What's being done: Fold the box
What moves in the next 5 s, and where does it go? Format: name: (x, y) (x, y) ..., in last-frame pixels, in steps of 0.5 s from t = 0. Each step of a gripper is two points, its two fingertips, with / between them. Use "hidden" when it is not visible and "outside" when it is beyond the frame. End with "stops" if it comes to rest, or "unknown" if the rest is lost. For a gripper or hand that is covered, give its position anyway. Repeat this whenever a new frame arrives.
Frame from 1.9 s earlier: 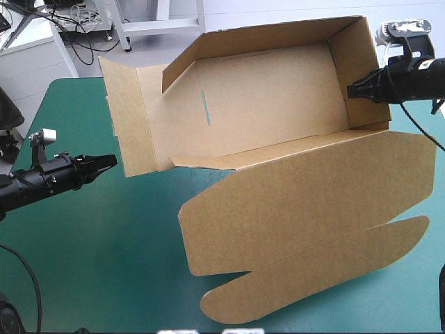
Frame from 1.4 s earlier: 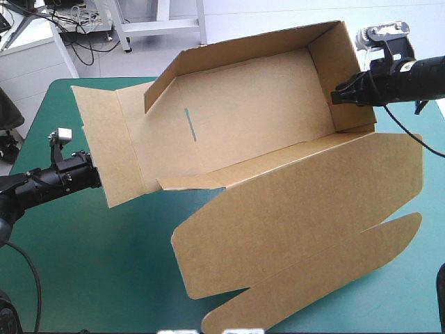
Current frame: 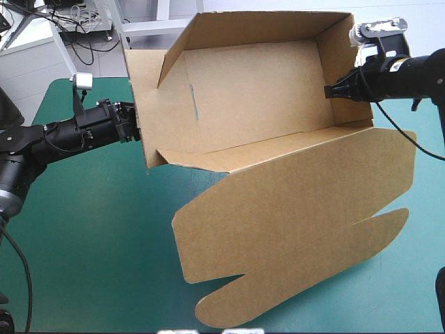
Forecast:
brown cardboard box: (273, 160) (274, 158) (277, 151) (261, 141) (244, 141) (237, 164) (233, 202) (233, 222) (238, 226) (237, 224) (237, 221)
left gripper: (172, 113)/(174, 118) (174, 113)/(176, 119) (191, 108)/(192, 115) (195, 99)/(193, 106) (179, 94)/(176, 100) (169, 107)/(165, 109) (170, 135)/(165, 136) (174, 157)/(169, 158) (185, 170)/(166, 167) (191, 167)/(155, 159) (177, 154)/(146, 145)
right gripper: (337, 85)/(343, 83) (322, 83)/(328, 82) (320, 80)/(326, 79) (312, 76)/(318, 76) (302, 79)/(307, 78) (295, 98)/(301, 98) (287, 131)/(292, 131) (280, 151)/(285, 150) (271, 157)/(291, 152) (261, 159)/(299, 148) (271, 148)/(305, 138)

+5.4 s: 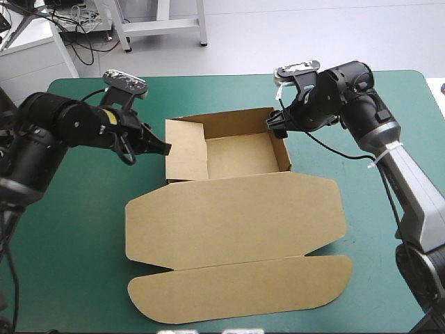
brown cardboard box: (237, 221) (237, 221) (244, 220) (251, 220) (277, 207) (333, 184) (363, 192) (368, 196) stops
left gripper: (161, 144)/(135, 132) (129, 205)/(110, 187) (122, 231)/(108, 212) (116, 257)/(106, 238) (112, 273)/(105, 254) (113, 272)/(105, 253) (113, 271)/(106, 251) (113, 271)/(106, 251) (113, 270)/(106, 251) (112, 268)/(104, 248) (115, 269)/(108, 250)
right gripper: (280, 136)/(311, 127) (281, 136)/(312, 126) (282, 136)/(304, 130) (284, 137)/(295, 134) (314, 130)/(318, 129) (390, 121)/(395, 122) (431, 131)/(440, 136) (434, 122)/(444, 132) (433, 103)/(440, 111) (378, 90)/(405, 93) (334, 102)/(357, 98)

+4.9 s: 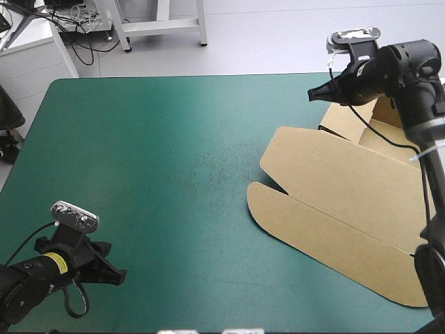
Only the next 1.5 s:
left gripper: (114, 267)/(107, 248) (119, 277)/(111, 257) (114, 281)/(108, 257) (108, 292)/(102, 266)
right gripper: (332, 93)/(355, 89) (346, 164)/(364, 155) (359, 253)/(367, 235) (364, 289)/(369, 266)

